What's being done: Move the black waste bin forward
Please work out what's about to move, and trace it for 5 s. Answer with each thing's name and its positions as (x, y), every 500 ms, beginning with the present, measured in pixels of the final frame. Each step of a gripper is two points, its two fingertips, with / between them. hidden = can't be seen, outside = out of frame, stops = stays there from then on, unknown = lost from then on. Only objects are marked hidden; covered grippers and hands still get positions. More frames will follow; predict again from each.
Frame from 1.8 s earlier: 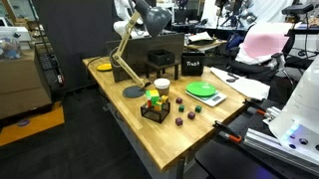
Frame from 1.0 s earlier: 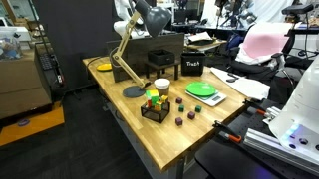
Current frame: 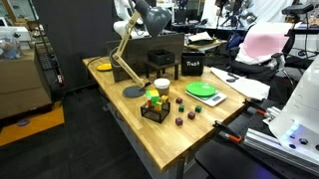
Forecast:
gripper: (231, 10)/(219, 15) (231, 10)/(219, 15) (229, 9)/(218, 14) (218, 12)/(207, 17) (217, 12)/(206, 16) (211, 22)/(201, 25) (206, 28)/(196, 32) (207, 29)/(196, 32) (209, 41)/(199, 46) (209, 39)/(198, 44) (204, 42)/(193, 46)

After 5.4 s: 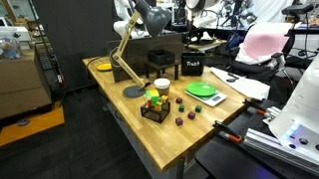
black waste bin: (193, 64) (193, 64) (193, 64) (193, 64) (193, 64) (193, 64) (193, 64) (193, 64) (194, 63) (198, 60) (202, 58)
gripper: (198, 44)/(188, 48) (197, 44)/(187, 48) (198, 44)/(188, 48) (199, 46)/(191, 51) (199, 44)/(192, 50) (198, 45)/(191, 51) (193, 51)/(189, 57) (192, 56)/(189, 60) (192, 58)/(190, 60) (193, 57)/(192, 58) (196, 54)/(195, 54)

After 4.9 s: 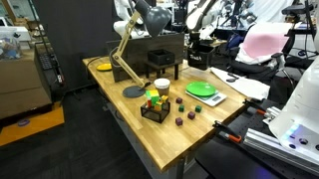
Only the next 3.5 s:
black waste bin: (200, 57) (206, 60) (211, 64) (216, 67) (217, 71) stops
gripper: (195, 54)/(195, 55) (197, 52)/(196, 53) (204, 54)/(204, 54) (208, 63)/(207, 63) (208, 66)/(207, 66) (209, 66)/(206, 67) (211, 60)/(203, 64) (209, 45)/(199, 50)

